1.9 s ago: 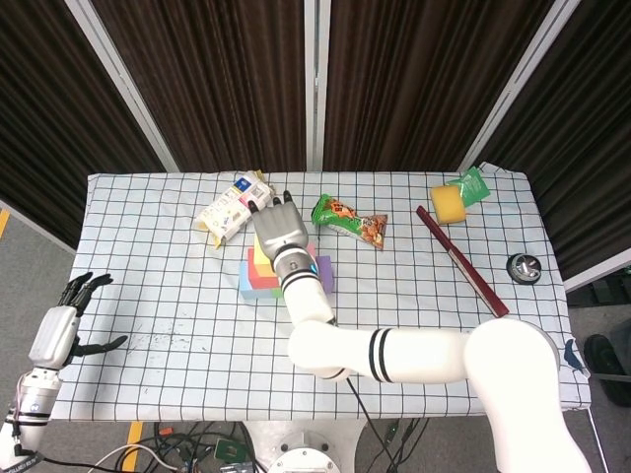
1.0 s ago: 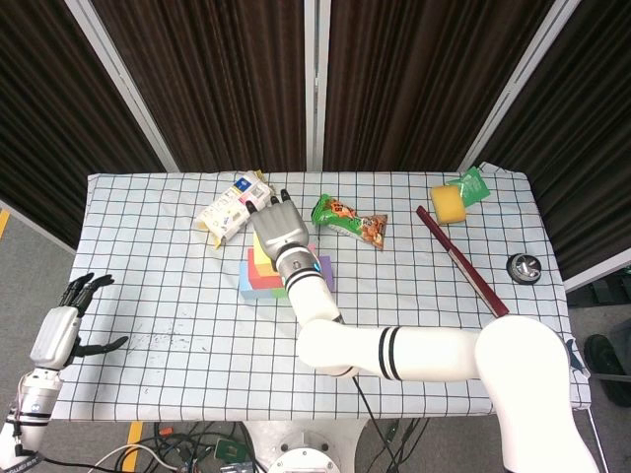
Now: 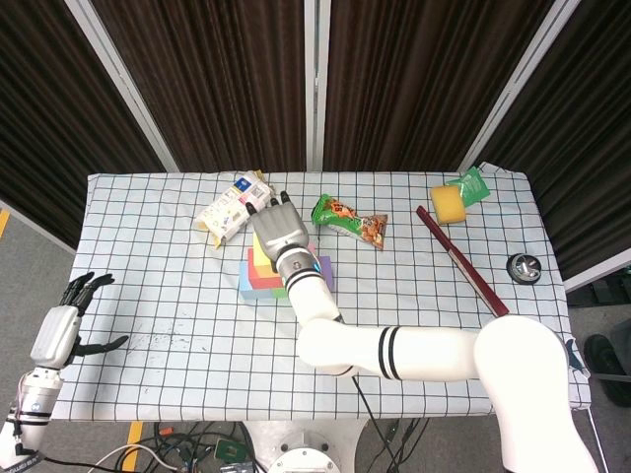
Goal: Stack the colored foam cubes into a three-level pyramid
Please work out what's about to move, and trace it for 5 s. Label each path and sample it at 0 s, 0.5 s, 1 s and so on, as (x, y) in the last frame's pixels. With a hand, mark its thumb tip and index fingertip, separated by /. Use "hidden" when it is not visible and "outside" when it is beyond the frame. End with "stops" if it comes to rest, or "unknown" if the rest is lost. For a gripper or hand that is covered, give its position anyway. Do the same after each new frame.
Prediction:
right robot hand: (275, 271)/(247, 204) (277, 271)/(249, 205) (279, 272)/(251, 206) (279, 271)/(250, 205) (278, 267)/(249, 200) (278, 269)/(249, 202) (277, 271)/(249, 204) (277, 271)/(249, 204) (277, 272)/(249, 205) (279, 273)/(250, 206) (321, 275)/(293, 203)

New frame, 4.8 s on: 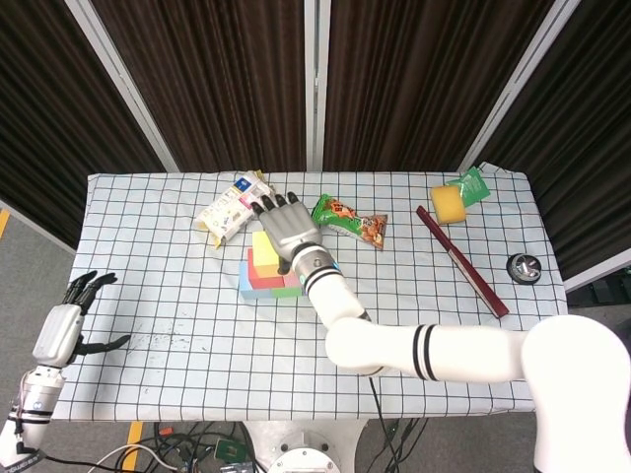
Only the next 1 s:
left robot hand: (130, 337)/(117, 279) (111, 331)/(95, 273) (97, 341)/(80, 279)
right robot hand: (281, 273)/(253, 204) (381, 278)/(353, 202) (507, 342)/(512, 269)

